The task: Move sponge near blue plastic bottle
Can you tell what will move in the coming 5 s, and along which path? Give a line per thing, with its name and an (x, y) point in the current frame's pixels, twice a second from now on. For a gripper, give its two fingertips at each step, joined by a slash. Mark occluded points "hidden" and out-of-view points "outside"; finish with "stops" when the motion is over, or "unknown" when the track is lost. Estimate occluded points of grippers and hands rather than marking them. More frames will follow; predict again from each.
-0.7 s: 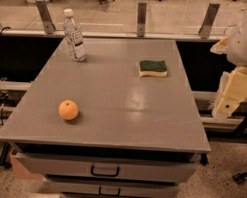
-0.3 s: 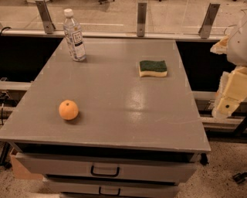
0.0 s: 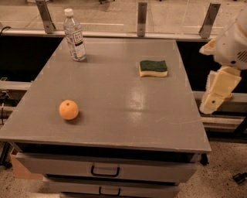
green and yellow sponge: (153, 68) (153, 68) (153, 68) (153, 68) (153, 68) (153, 64) (154, 59) (141, 56) (128, 54) (111, 50) (99, 50)
robot gripper with yellow fingers: (206, 112)/(203, 107) (176, 97)/(175, 92) (158, 87)/(157, 80) (149, 80)/(149, 71) (145, 76)/(146, 66) (145, 70)/(146, 62) (146, 65)/(147, 58) (133, 62)/(134, 56) (121, 60)/(122, 54) (103, 57)/(104, 51) (90, 57)/(92, 51)

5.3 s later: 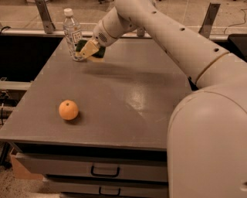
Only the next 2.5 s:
green and yellow sponge: (91, 51) (92, 53) (93, 54) (95, 60) stops
robot gripper with yellow fingers: (82, 57)/(84, 51) (83, 58)/(85, 53) (83, 59)/(85, 54) (84, 61)/(88, 51) (95, 56)/(98, 48) (120, 38)/(122, 32)

